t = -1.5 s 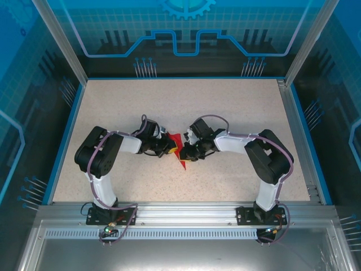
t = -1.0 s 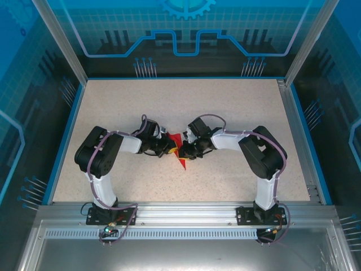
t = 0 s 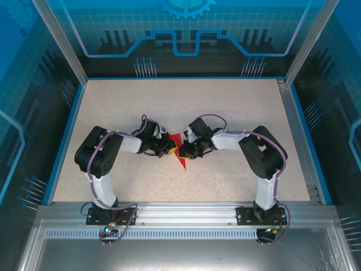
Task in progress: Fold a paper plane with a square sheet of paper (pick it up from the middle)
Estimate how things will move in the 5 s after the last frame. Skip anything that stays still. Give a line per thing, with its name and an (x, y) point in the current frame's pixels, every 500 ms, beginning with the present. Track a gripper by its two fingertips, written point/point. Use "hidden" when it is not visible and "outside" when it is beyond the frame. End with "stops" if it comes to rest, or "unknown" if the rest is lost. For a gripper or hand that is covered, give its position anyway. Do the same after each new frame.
robot's left gripper: (177, 149)/(177, 149) (177, 149)/(177, 149) (176, 150)/(176, 150) (176, 150)/(176, 150) (176, 150)/(176, 150) (176, 150)/(176, 150) (172, 143)/(172, 143) (168, 141)/(168, 141) (164, 138)/(164, 138) (160, 127)/(160, 127) (175, 143)/(175, 143)

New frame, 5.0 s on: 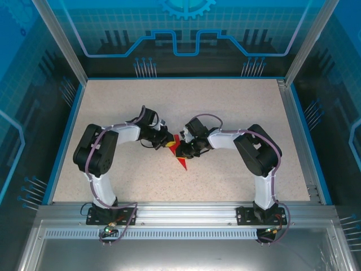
robot's left gripper: (174, 143)/(175, 143) (174, 146)/(175, 146) (175, 146)/(175, 146) (175, 146)/(175, 146) (175, 146)/(175, 146) (168, 139)/(177, 133) (169, 151)/(179, 147) (166, 155)/(170, 153) stops
robot's right gripper: (177, 157)/(178, 157) (179, 159)/(182, 160) (183, 165)/(186, 166) (185, 168)/(188, 169) (191, 172)/(194, 173) (193, 155)/(200, 155) (197, 155)/(206, 157) (184, 153)/(192, 154) (178, 154)/(186, 156) (176, 155)/(184, 155) (177, 155)/(182, 155)

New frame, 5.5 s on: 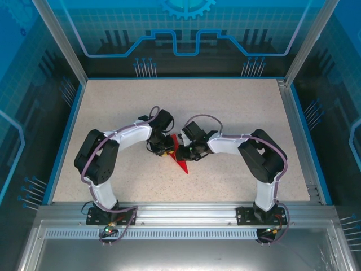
red paper plane: (177, 152) (187, 137) (190, 129) (190, 132) stops
robot's left gripper: (167, 154)/(171, 153) (161, 144)/(167, 141) (150, 146)/(156, 141) (149, 148)/(155, 143) (149, 148)/(156, 143) (149, 148)/(155, 143) (144, 148)/(151, 143) (118, 138)/(129, 129) (129, 141)/(140, 133) (133, 143)/(143, 135) (133, 144)/(143, 136)
robot's right gripper: (177, 159)/(180, 159) (186, 145)/(187, 145) (193, 134)/(194, 134) (192, 137)/(193, 137) (192, 141)/(196, 141) (188, 141)/(196, 141) (192, 127)/(208, 127) (237, 120)/(252, 125) (193, 133)/(203, 133) (190, 137)/(200, 137) (192, 138)/(194, 138)

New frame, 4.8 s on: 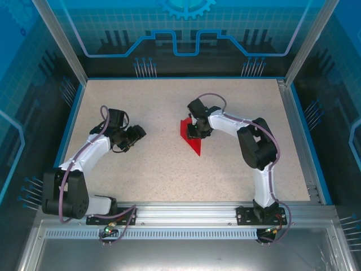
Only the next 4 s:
robot's left gripper: (133, 144)/(143, 136) (133, 146)/(143, 137) (133, 147)/(143, 138) (133, 147)/(143, 139) (126, 144)/(138, 136) (100, 130)/(119, 121) (108, 116)/(127, 112) (118, 114)/(135, 112) (112, 121)/(131, 119)
robot's right gripper: (190, 137)/(195, 137) (196, 138)/(196, 138) (193, 136)/(197, 136) (190, 136)/(201, 135) (199, 116)/(220, 115) (241, 127)/(261, 128) (233, 135)/(251, 132) (232, 129)/(251, 126) (232, 129)/(251, 126)

